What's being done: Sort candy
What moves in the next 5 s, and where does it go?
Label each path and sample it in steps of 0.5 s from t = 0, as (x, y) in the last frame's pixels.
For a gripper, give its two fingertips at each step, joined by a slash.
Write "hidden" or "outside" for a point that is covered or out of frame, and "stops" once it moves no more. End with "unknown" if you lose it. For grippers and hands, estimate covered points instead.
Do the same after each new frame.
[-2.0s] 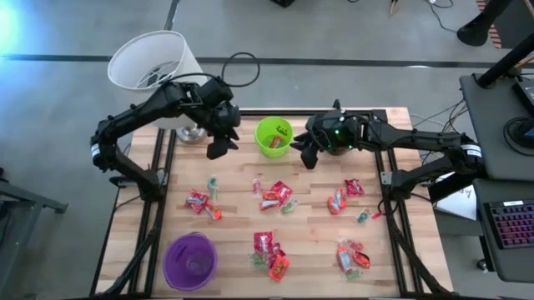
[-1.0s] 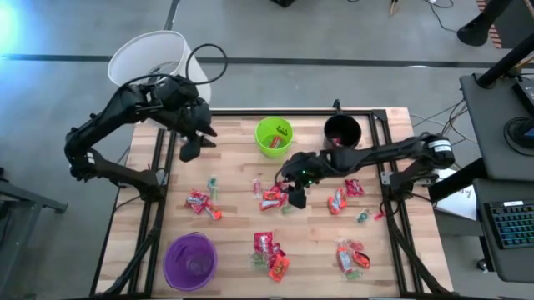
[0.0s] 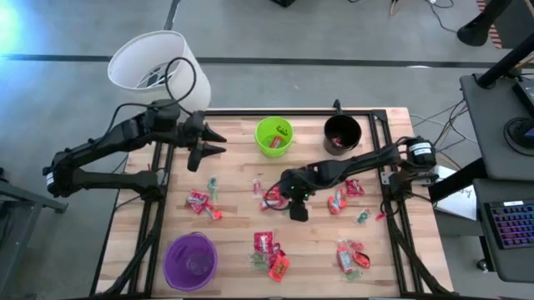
green candy in clear wrapper: (289, 207) (289, 207) (289, 207) (288, 207) hidden hidden hidden hidden hidden hidden (244, 152)
robot's left gripper: (226, 141)/(226, 149) (226, 141)/(226, 149) (226, 141)/(226, 149) (228, 142)/(227, 149) (228, 142)/(227, 149) (227, 142)/(227, 150) (227, 143)/(227, 151) (228, 144)/(228, 152) (230, 146)/(230, 155) (235, 149)/(234, 158) (242, 150)/(240, 159)
robot's right gripper: (286, 208)/(286, 200) (288, 211)/(286, 202) (291, 211)/(289, 203) (289, 211)/(286, 203) (290, 212)/(288, 204) (287, 206)/(287, 206) (276, 203)/(276, 203) (261, 188)/(261, 188) (253, 168)/(253, 168) (247, 156)/(247, 156) (246, 154)/(246, 153)

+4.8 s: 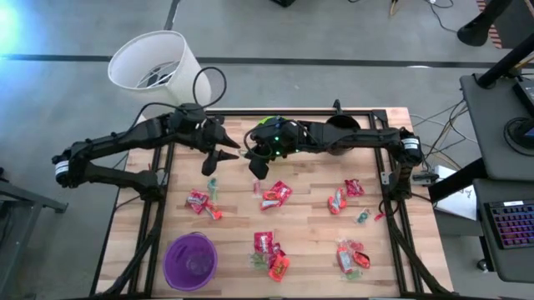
green candy in clear wrapper: (244, 152) (243, 152) (242, 152) (242, 152) (238, 157) (226, 170) (207, 193) (187, 238) (184, 254) (189, 259) (194, 264)
robot's left gripper: (240, 148)/(239, 157) (244, 149)/(242, 157) (243, 151)/(242, 155) (243, 152)/(242, 154) (239, 155)/(238, 157) (227, 172)/(226, 174) (205, 207)/(204, 209) (182, 234)/(182, 235) (181, 245)/(181, 247) (182, 248)/(181, 254) (199, 232)/(199, 239)
robot's right gripper: (246, 155)/(246, 155) (245, 153)/(245, 152) (245, 153)/(245, 153) (245, 156)/(246, 154) (248, 157)/(250, 151) (265, 164)/(268, 158) (269, 166)/(272, 160) (270, 166)/(272, 160) (274, 168)/(277, 162) (282, 170)/(284, 164) (284, 172)/(286, 165)

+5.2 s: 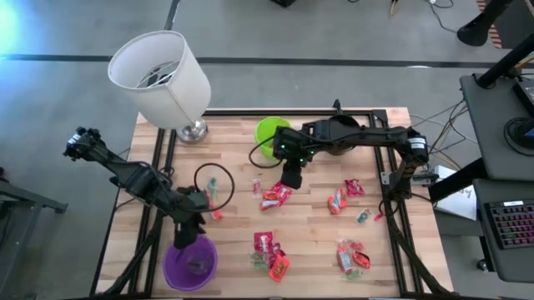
orange wrapped candy: (270, 196) (270, 196) (270, 196) (270, 196) (270, 196) (270, 196) (270, 196) (269, 185) (268, 173) (267, 161) (273, 129)
robot's left gripper: (206, 224)/(205, 232) (218, 201)/(219, 209) (215, 197)/(215, 205) (212, 195)/(213, 203) (211, 194)/(212, 203) (211, 194)/(212, 203) (211, 194)/(212, 203) (211, 194)/(212, 203) (210, 194)/(211, 202) (211, 168)/(214, 177) (191, 124)/(199, 130)
robot's right gripper: (284, 173)/(286, 166) (278, 180)/(279, 173) (272, 186)/(273, 178) (274, 195)/(275, 188) (276, 197)/(276, 190) (276, 199)/(277, 191) (277, 196)/(277, 194) (273, 193)/(273, 193) (272, 186)/(272, 186) (275, 165)/(275, 165) (282, 131)/(282, 131)

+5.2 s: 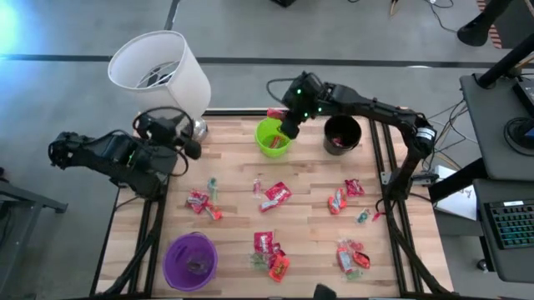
orange wrapped candy: (276, 114) (277, 103) (274, 108) (271, 122) (270, 129) (270, 133) (270, 138) stops
robot's left gripper: (185, 114)/(193, 119) (176, 104)/(185, 106) (181, 108)/(189, 110) (184, 110)/(192, 113) (185, 112)/(193, 115) (187, 113)/(194, 117) (195, 128)/(201, 134) (187, 160)/(191, 168) (187, 171)/(189, 181) (194, 180)/(194, 190) (192, 188)/(192, 198)
robot's right gripper: (282, 118)/(282, 117) (284, 99)/(284, 99) (278, 115)/(278, 115) (277, 130)/(277, 129) (276, 134)/(276, 134) (276, 132)/(278, 129) (273, 126)/(275, 123) (273, 126)/(276, 123) (272, 136)/(274, 133) (272, 147)/(274, 143) (273, 153)/(275, 149)

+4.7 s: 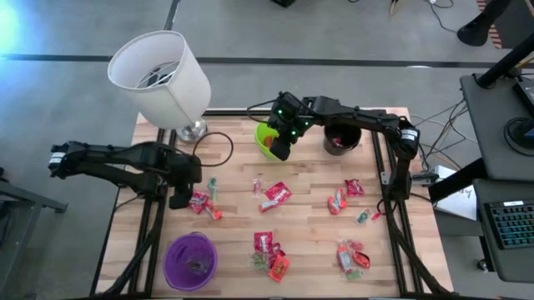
pink candy packet: (197, 201) (197, 201) (197, 201) (197, 201) (197, 201) (197, 201) (197, 200) (203, 194) (215, 182) (220, 174) (219, 170)
robot's left gripper: (192, 185)/(192, 195) (196, 189)/(196, 198) (199, 191)/(200, 200) (200, 192)/(201, 201) (199, 191)/(200, 200) (198, 194)/(199, 202) (200, 198)/(200, 198) (199, 196)/(199, 196) (217, 182)/(217, 182) (223, 168)/(223, 168) (221, 166)/(221, 166)
robot's right gripper: (272, 150)/(274, 146) (273, 153)/(275, 149) (273, 153)/(275, 149) (278, 157)/(279, 152) (280, 159)/(281, 154) (280, 162)/(282, 157) (280, 162)/(282, 158) (280, 162)/(282, 158) (279, 168)/(281, 164) (275, 180)/(277, 174) (277, 182)/(279, 177)

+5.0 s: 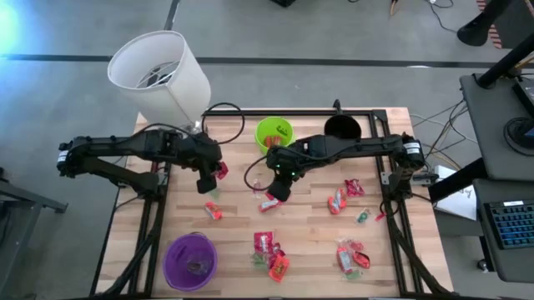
pink candy packet: (219, 170) (219, 170) (220, 170) (223, 168) (226, 167) (235, 161) (239, 157) (241, 155) (241, 153) (242, 152) (245, 152)
robot's left gripper: (221, 166)/(221, 166) (221, 166)/(221, 166) (221, 166)/(221, 166) (221, 166)/(221, 166) (230, 163)/(230, 163) (239, 157)/(239, 157) (242, 155)/(242, 155) (242, 154)/(242, 154) (243, 154)/(243, 154) (244, 151)/(244, 153) (242, 148)/(244, 155)
robot's right gripper: (277, 182)/(279, 177) (280, 184)/(283, 179) (284, 189)/(286, 184) (279, 199)/(281, 193) (264, 190)/(267, 180) (242, 174)/(245, 164) (238, 169)/(242, 160) (240, 159)/(243, 155) (242, 156)/(242, 156) (245, 155)/(245, 155) (247, 156)/(247, 156)

